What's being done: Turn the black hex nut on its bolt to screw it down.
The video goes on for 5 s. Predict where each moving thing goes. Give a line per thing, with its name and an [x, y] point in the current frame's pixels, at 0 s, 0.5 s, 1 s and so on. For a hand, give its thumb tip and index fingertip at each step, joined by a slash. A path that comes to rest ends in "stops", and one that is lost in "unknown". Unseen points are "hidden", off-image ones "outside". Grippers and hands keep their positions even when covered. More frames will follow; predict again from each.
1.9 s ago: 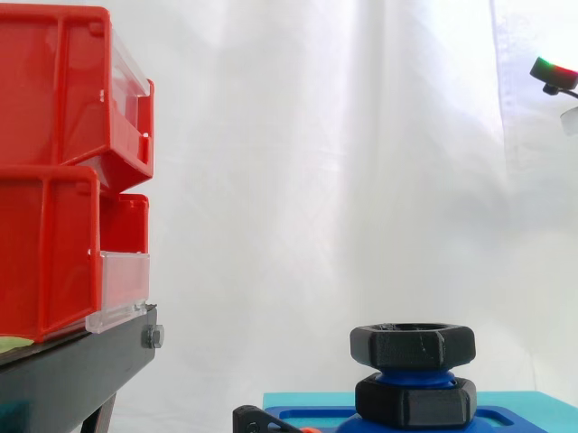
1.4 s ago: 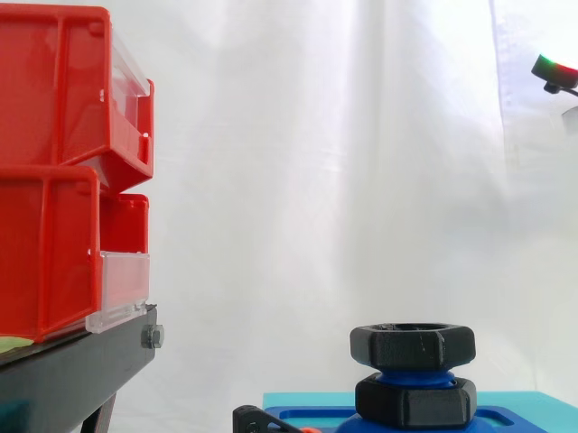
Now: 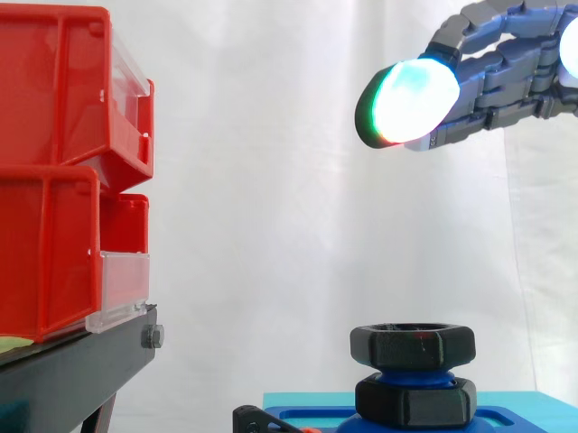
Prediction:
five-fingered robot hand: [569, 51]/[399, 129] [562, 81]/[379, 152] [530, 153]/[350, 203] [489, 191]/[317, 249] [467, 198]/[309, 283] [456, 229]/[315, 320] [432, 279]/[308, 359] [422, 298]/[330, 366] [421, 307]/[340, 364] [419, 311]/[340, 360] [415, 300]/[342, 342]

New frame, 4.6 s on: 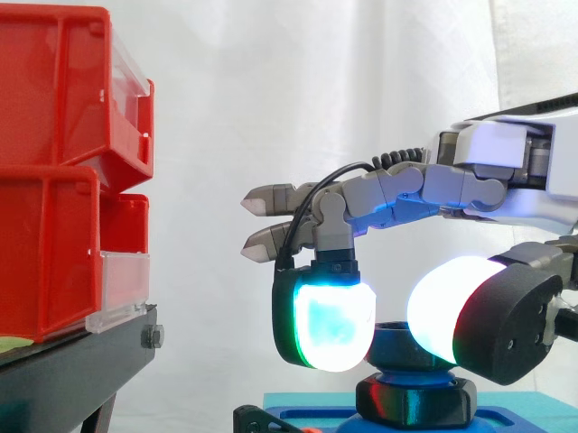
five-fingered robot hand: [419, 312]/[340, 359] [415, 297]/[343, 338] [424, 202]/[340, 294] [415, 178]/[303, 284] [443, 208]/[310, 342] [471, 249]/[347, 372] [473, 263]/[356, 374] [458, 258]/[348, 358] [446, 255]/[344, 344] [443, 255]/[357, 339] [435, 241]/[330, 332]

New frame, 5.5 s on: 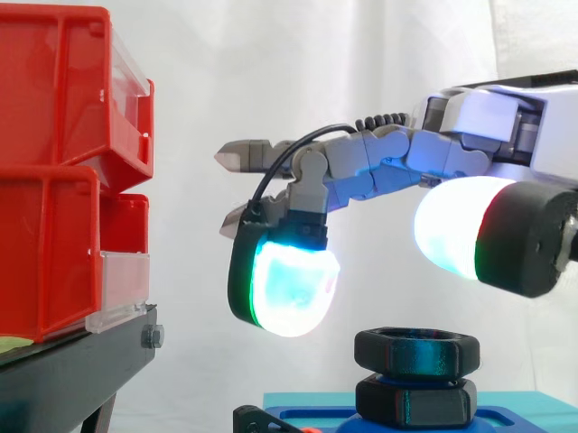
five-fingered robot hand: [426, 223]/[293, 325] [462, 252]/[329, 358] [467, 261]/[346, 366] [467, 266]/[352, 365] [463, 268]/[346, 354] [459, 272]/[353, 348] [450, 225]/[345, 302] [443, 204]/[319, 293] [444, 232]/[296, 335] [449, 274]/[298, 377] [446, 288]/[311, 382]

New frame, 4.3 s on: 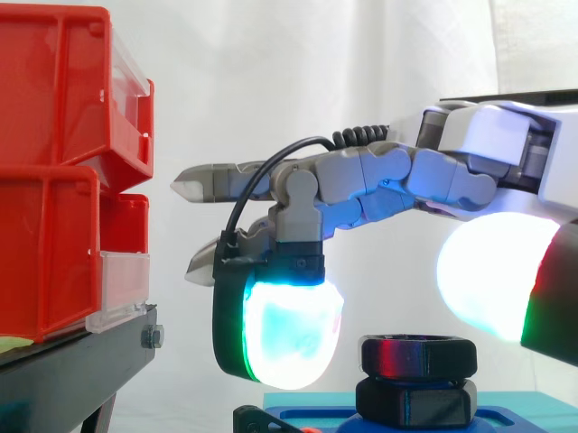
five-fingered robot hand: [451, 269]/[293, 375] [448, 283]/[306, 380] [445, 296]/[318, 385] [442, 310]/[331, 390] [434, 335]/[325, 404] [426, 331]/[319, 396] [422, 306]/[314, 379] [431, 284]/[317, 380] [448, 277]/[329, 400] [451, 277]/[337, 400] [448, 272]/[342, 384]

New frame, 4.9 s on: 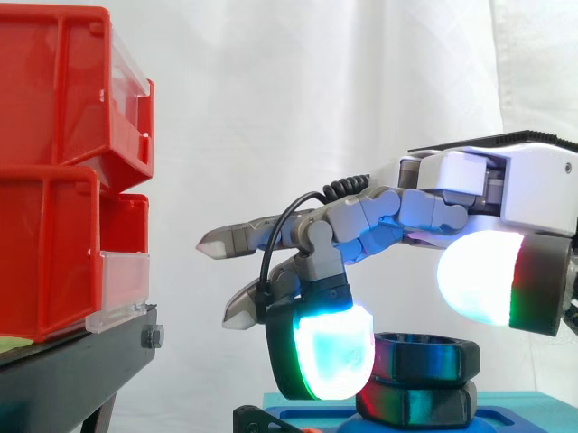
five-fingered robot hand: [449, 273]/[341, 387] [447, 268]/[343, 374] [444, 264]/[345, 361] [445, 251]/[342, 346] [448, 225]/[336, 331] [461, 225]/[340, 345] [478, 259]/[352, 381] [476, 270]/[353, 387] [468, 282]/[350, 391] [464, 290]/[345, 387] [464, 289]/[341, 372]

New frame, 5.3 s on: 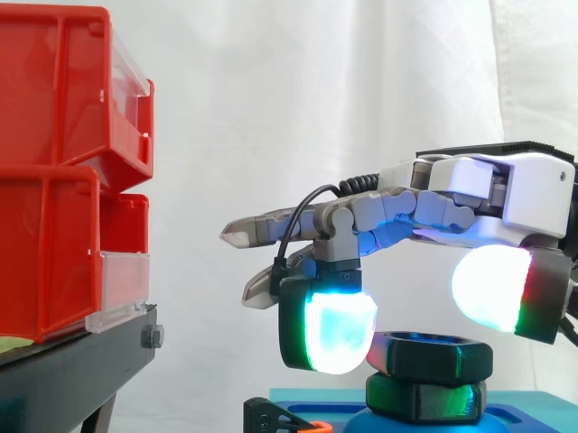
black hex nut: [429, 358] [417, 364] [417, 364] [416, 364] [416, 364] [416, 364] [416, 364] [416, 364] [418, 363] [421, 361] [424, 360]
five-fingered robot hand: [462, 282]/[342, 363] [463, 270]/[355, 345] [447, 233]/[339, 322] [437, 210]/[327, 313] [454, 240]/[331, 361] [469, 262]/[339, 387] [474, 275]/[346, 389] [475, 292]/[352, 396] [476, 298]/[352, 394] [469, 294]/[343, 384] [464, 291]/[339, 376]

